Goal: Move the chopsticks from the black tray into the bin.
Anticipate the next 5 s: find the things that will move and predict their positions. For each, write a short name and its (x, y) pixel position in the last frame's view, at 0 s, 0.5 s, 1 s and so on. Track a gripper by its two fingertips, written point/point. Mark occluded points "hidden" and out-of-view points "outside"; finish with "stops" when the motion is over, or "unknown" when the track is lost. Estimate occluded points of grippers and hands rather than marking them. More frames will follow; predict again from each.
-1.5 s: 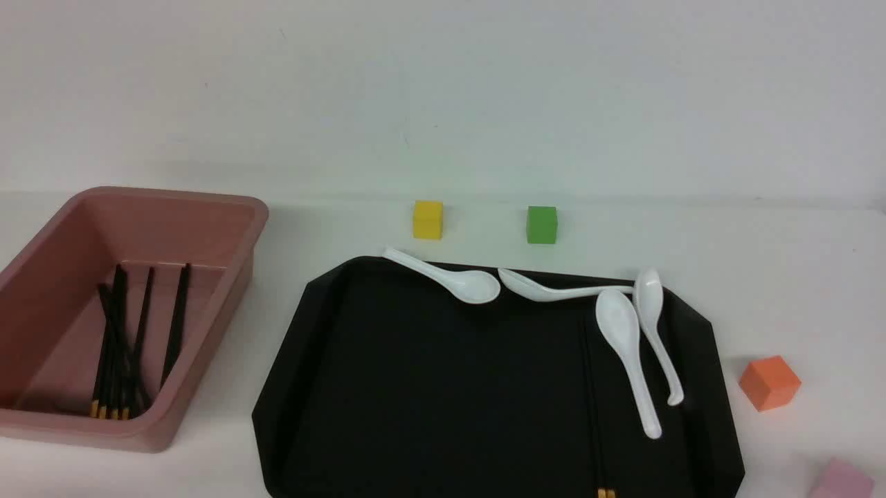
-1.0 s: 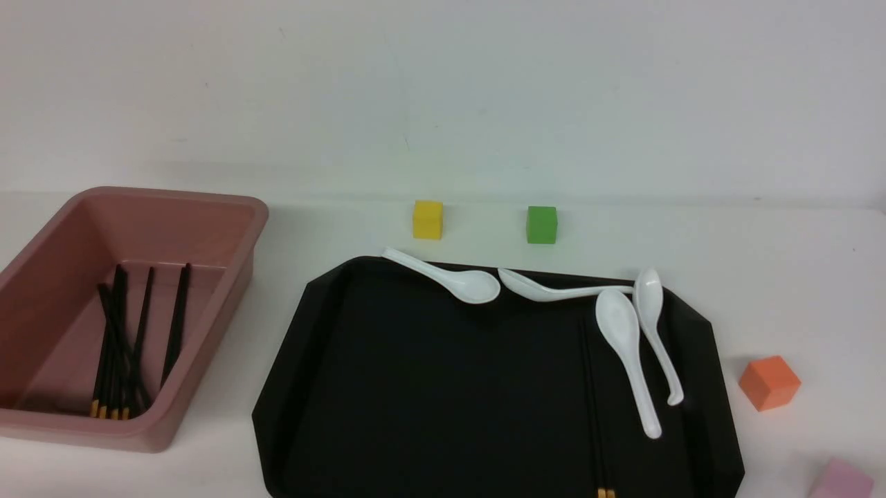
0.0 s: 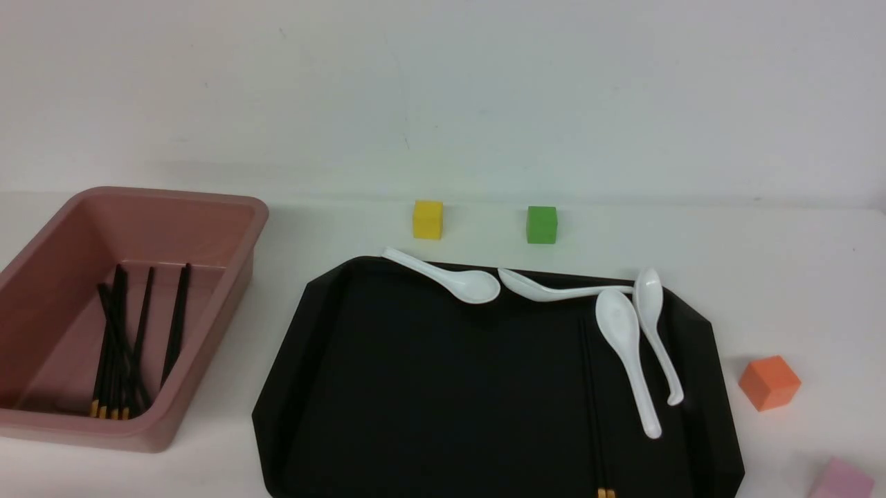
black chopsticks with gold ends: (595, 411) (595, 411) (595, 411) (595, 411) (595, 411) (595, 411) (595, 411) (587, 383) (475, 316) (177, 251) (102, 276)
robot's right gripper: outside outside outside outside outside (604, 455)/(626, 454) (589, 482)/(622, 481) (613, 492)/(630, 491) (491, 327)/(508, 325) (97, 246)/(116, 243) (110, 300)/(140, 291)

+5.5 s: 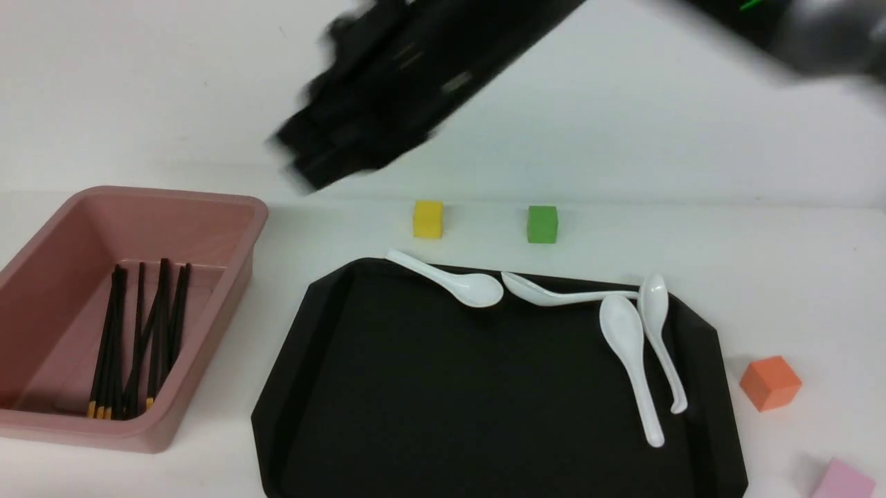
robot's right gripper: (312, 173)/(312, 173) outside outside outside outside (873, 467)/(883, 462) outside outside stops

